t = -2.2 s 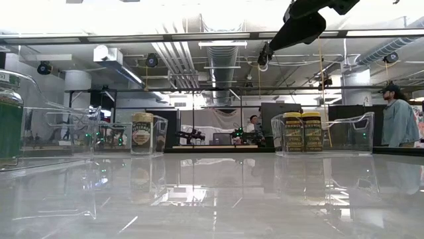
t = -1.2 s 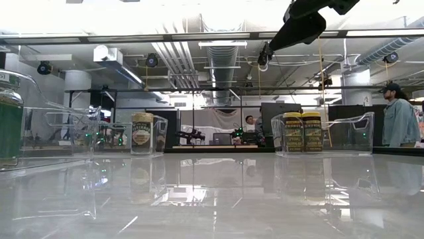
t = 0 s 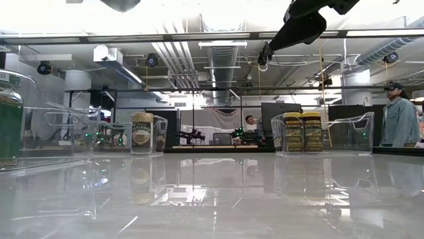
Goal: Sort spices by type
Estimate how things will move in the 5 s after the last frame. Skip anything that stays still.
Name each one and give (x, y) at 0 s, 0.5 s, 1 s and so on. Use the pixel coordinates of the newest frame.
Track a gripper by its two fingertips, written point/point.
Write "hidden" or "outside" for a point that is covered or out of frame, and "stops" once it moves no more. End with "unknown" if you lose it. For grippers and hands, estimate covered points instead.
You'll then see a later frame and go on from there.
spice jar with tan lid: hidden hidden (134, 68) (129, 80) (119, 100) (115, 118) (112, 129) (113, 132) (118, 132) stops
robot's left gripper: outside (138, 2)/outside (130, 40)/(131, 41) (117, 74)/(116, 76) (113, 91)/(109, 92) (114, 105)/(109, 105) (109, 116)/(104, 116) (113, 119)/(106, 118) (121, 119)/(112, 119) stops
robot's right gripper: (289, 17)/(271, 46) (289, 17)/(271, 46) (289, 21)/(269, 46) (283, 26)/(266, 49) (284, 27)/(267, 51) (290, 42)/(274, 63) (289, 40)/(272, 60) (290, 41)/(271, 60) (289, 43)/(270, 60) (287, 45)/(269, 62) (279, 49)/(265, 64)

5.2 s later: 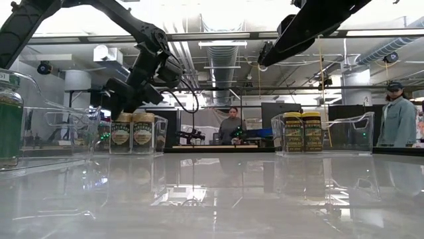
green-label spice jar with black lid: hidden hidden hidden hidden hidden hidden hidden hidden hidden (411, 125) (357, 114)
robot's left gripper: (123, 119)/(113, 119) (126, 113)/(116, 113) (144, 86)/(142, 83) (173, 49)/(172, 43) (180, 36)/(176, 27) (180, 29)/(171, 15) (182, 26)/(173, 13) (189, 36)/(179, 25) (190, 39)/(181, 29) stops
robot's right gripper: (275, 51)/(264, 64) (274, 50)/(263, 63) (299, 33)/(282, 45) (336, 64)/(327, 69) (386, 83)/(370, 81) (420, 96)/(408, 94) outside/(415, 100) outside outside outside/(423, 103) (378, 94)/(352, 96)

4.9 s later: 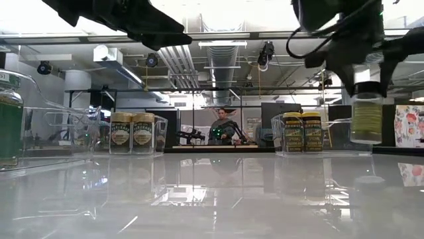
green-label spice jar with black lid: (366, 113) (319, 120) (302, 125) stops
robot's left gripper: (191, 40)/(183, 31) (190, 40)/(183, 31) (190, 41)/(183, 32) (191, 38)/(184, 29) (190, 36)/(183, 26) (188, 32)/(180, 22) (188, 32)/(179, 25) (187, 34)/(177, 28) (186, 35)/(177, 30) stops
robot's right gripper: (383, 95)/(358, 96) (330, 102)/(309, 102) (305, 105)/(285, 102) (312, 108)/(285, 104) (318, 99)/(272, 85) (322, 58)/(295, 57) (292, 69)/(318, 79) (285, 82)/(313, 88) (287, 105)/(312, 108) (292, 107)/(309, 109) (289, 109)/(305, 111)

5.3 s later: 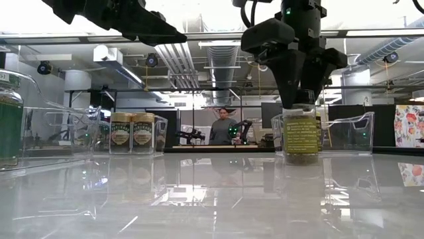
green-label spice jar with black lid: (300, 127) (286, 101) (340, 64) (394, 27) hidden hidden hidden hidden hidden hidden hidden
robot's left gripper: (185, 39)/(175, 33) (185, 38)/(174, 31) (184, 41)/(175, 30) (191, 21)/(189, 6) (191, 29)/(190, 16) (192, 24)/(195, 10) (194, 15)/outside (196, 18)/(199, 2) (203, 29)/(207, 15) stops
robot's right gripper: (289, 109)/(306, 111) (286, 81)/(286, 87) (336, 65)/(304, 68) (412, 10)/(370, 13) outside outside outside outside outside outside outside

